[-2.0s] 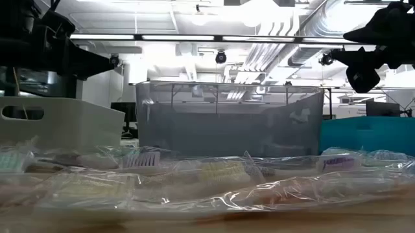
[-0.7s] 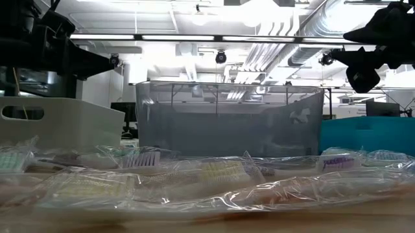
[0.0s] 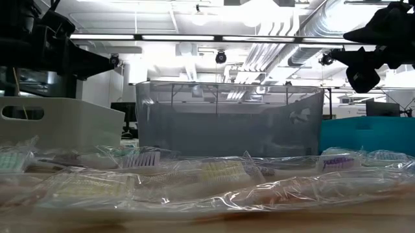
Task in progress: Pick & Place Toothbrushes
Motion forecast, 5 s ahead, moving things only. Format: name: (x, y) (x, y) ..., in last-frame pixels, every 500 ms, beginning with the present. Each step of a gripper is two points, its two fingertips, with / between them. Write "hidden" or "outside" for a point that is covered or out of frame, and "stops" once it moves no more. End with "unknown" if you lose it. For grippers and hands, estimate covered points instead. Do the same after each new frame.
robot's right gripper: (344, 39)/(332, 55) (344, 39)/(332, 55) (344, 39)/(332, 55) (344, 38)/(332, 54) (345, 27)/(336, 49) outside/(365, 20) outside outside outside outside outside

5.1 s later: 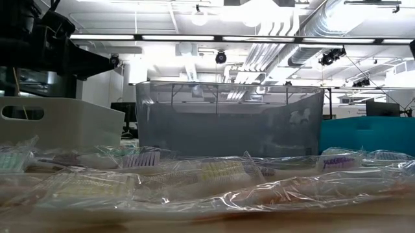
wrapped blue toothbrush: (393, 159) (393, 159) (393, 159) (392, 141) (392, 93) (383, 74) (377, 96) (377, 107) hidden hidden hidden
robot's right gripper: outside outside outside outside outside (396, 73)/(398, 74) (383, 103)/(384, 103) (384, 114)/(385, 114) (374, 119)/(378, 120) (322, 96)/(330, 101) (307, 102)/(309, 103)

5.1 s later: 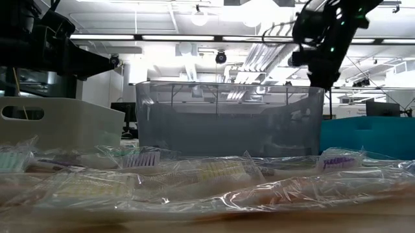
robot's right gripper: (307, 107)/(308, 107) (301, 135)/(300, 133) (297, 146)/(295, 144) (294, 147)/(293, 144) (292, 146)/(291, 143) (278, 126)/(278, 124) (279, 134)/(277, 133) (281, 145)/(278, 144) (281, 149)/(280, 148) (282, 127)/(282, 127) (311, 106)/(311, 106)

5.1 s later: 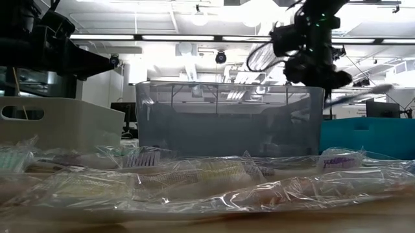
wrapped blue toothbrush: (347, 99) (363, 118) (366, 124) stops
robot's right gripper: (318, 111)/(319, 111) (324, 130)/(325, 130) (317, 131)/(321, 132) (334, 118)/(342, 120) (361, 122)/(367, 122) (354, 126)/(360, 127) (353, 105)/(359, 109) outside outside outside outside

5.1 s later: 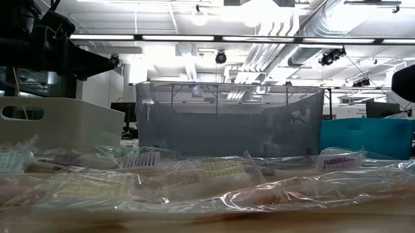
wrapped toothbrush with blue bristles: (409, 168) (410, 170) (409, 156) (399, 88) (379, 85) (370, 99) (360, 114) (360, 119) (364, 122) stops
wrapped orange and white toothbrush: (237, 193) (233, 201) (230, 207) stops
robot's right gripper: outside outside outside outside (379, 86)/(379, 86) (341, 98)/(342, 98) (344, 119)/(345, 119) (347, 129)/(348, 128) (347, 129)/(351, 126) (376, 93)/(377, 100) outside

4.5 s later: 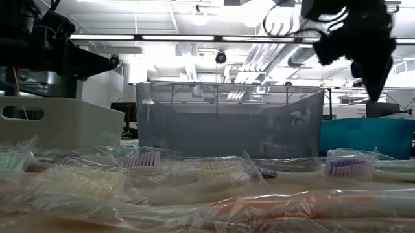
wrapped blue toothbrush: hidden hidden hidden hidden hidden hidden hidden hidden (380, 69) (355, 100) (357, 112)
wrapped orange and white toothbrush: (230, 208) (230, 208) (230, 208) (230, 208) (229, 206) (227, 202) stops
robot's right gripper: (376, 93)/(377, 100) outside outside outside outside outside outside outside outside (365, 105)/(366, 104) (365, 121)/(366, 121)

